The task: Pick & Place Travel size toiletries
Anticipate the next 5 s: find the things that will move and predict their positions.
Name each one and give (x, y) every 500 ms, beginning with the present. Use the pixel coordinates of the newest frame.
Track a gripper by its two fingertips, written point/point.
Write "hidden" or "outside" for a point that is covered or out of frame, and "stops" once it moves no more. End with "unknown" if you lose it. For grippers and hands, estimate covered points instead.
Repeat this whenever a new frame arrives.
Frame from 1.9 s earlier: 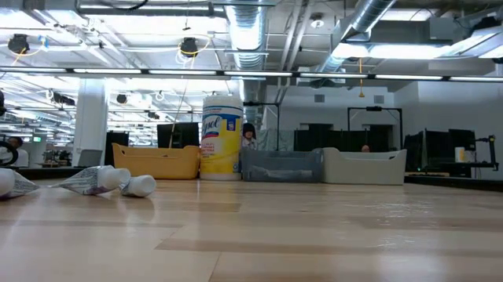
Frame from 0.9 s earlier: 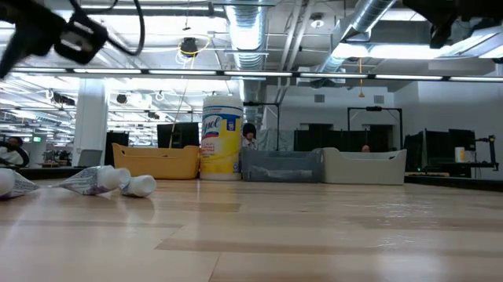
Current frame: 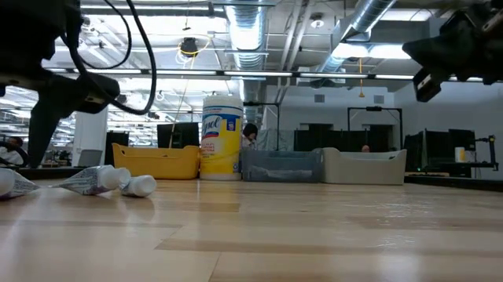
small white toothpaste tube: (12, 184) (10, 184) (5, 183) (56, 148) (172, 90) (261, 90) (283, 130) (292, 174) stops
robot's left gripper: (30, 163)/outside (18, 194)/outside (14, 195)/outside (12, 191)/outside (212, 73)/(208, 74) (282, 74)/(285, 74) (288, 123)/(291, 125) (285, 112)/(294, 117) (232, 14)/outside (129, 86)/(68, 68) (127, 180)/(74, 180)
robot's right gripper: (402, 50)/(401, 50) (405, 69)/(405, 70) stops

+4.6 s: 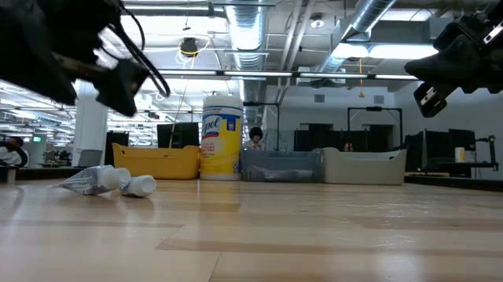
small white toothpaste tube: (94, 180) (92, 180) (85, 183) (109, 156) (197, 93) (263, 99) (279, 130) (285, 163) (286, 171) stops
robot's left gripper: (133, 111)/(77, 98) (126, 188)/(75, 190) (117, 190)/(93, 191) (133, 168)/(120, 168) (225, 76)/(224, 76) (288, 94)/(290, 96) (296, 124)/(299, 125) (290, 130)/(295, 132) (291, 77)/(292, 75) (191, 51)/(147, 40) (186, 148)/(131, 148)

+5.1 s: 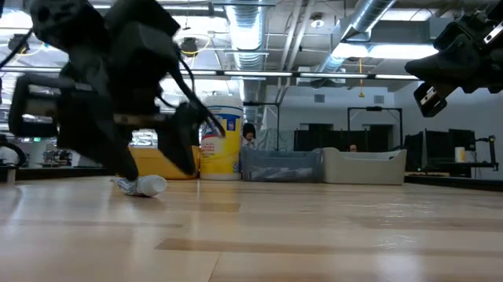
small white toothpaste tube: (141, 186) (141, 186) (139, 186) (173, 182) (222, 181) (240, 182) (240, 182) (244, 182) (250, 182) (258, 133) (261, 112)
robot's left gripper: (189, 169)/(135, 173) (193, 194)/(157, 201) (183, 200)/(174, 202) (195, 185)/(191, 186) (273, 78)/(273, 78) (269, 84)/(270, 81) (221, 129)/(234, 124) (219, 181)/(234, 182) (221, 194)/(227, 195) (238, 149)/(241, 148) (250, 111)/(253, 110)

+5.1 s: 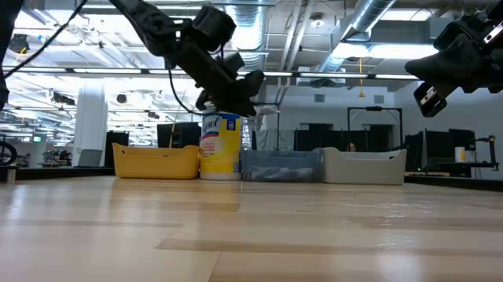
small white toothpaste tube: (262, 110) (265, 129) (270, 160) (269, 171) stops
robot's left gripper: (251, 114)/(254, 114) (266, 132)/(270, 131) (261, 133)/(274, 130) (233, 8)/(233, 8) (144, 27)/(144, 27) (143, 70)/(143, 70) (144, 57)/(144, 57) (108, 19)/(107, 18) (140, 55)/(140, 55) (136, 47)/(136, 47) outside

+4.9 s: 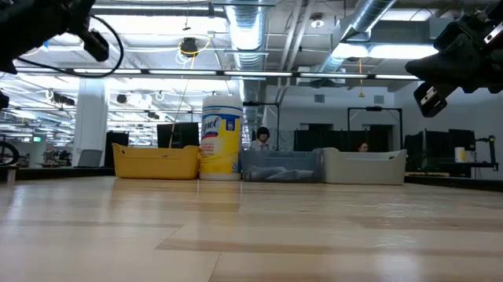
robot's left gripper: outside (84, 20)/(84, 20) (89, 29)/(89, 29) (90, 28)/(89, 28) stops

